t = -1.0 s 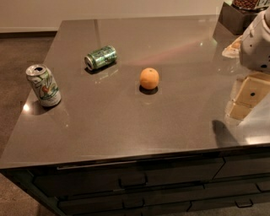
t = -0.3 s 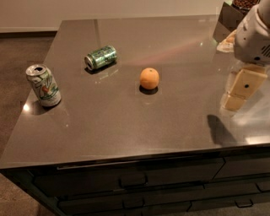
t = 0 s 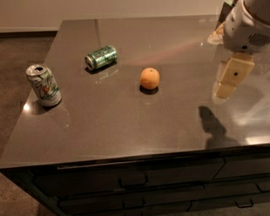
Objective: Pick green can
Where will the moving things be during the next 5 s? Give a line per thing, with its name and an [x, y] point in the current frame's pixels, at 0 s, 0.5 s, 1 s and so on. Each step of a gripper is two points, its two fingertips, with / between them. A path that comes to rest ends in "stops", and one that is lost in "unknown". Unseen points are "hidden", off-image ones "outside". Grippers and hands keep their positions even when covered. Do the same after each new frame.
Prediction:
robot gripper: [217, 102]/[208, 41] [198, 83]/[185, 31] [177, 76]/[161, 27] [158, 74]/[138, 28] [140, 69]/[118, 26] [129, 65]/[105, 22] [129, 62]/[105, 20] [128, 60]/[103, 18] [126, 57]/[100, 19] [121, 58]/[92, 24] [118, 61]/[88, 30]

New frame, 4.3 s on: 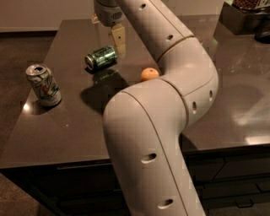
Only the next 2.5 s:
robot gripper: [122, 57]/[93, 22] [119, 60]/[89, 28] [116, 63]/[85, 34] [114, 65]/[85, 41] [111, 65]/[91, 46] [109, 64]/[94, 49]

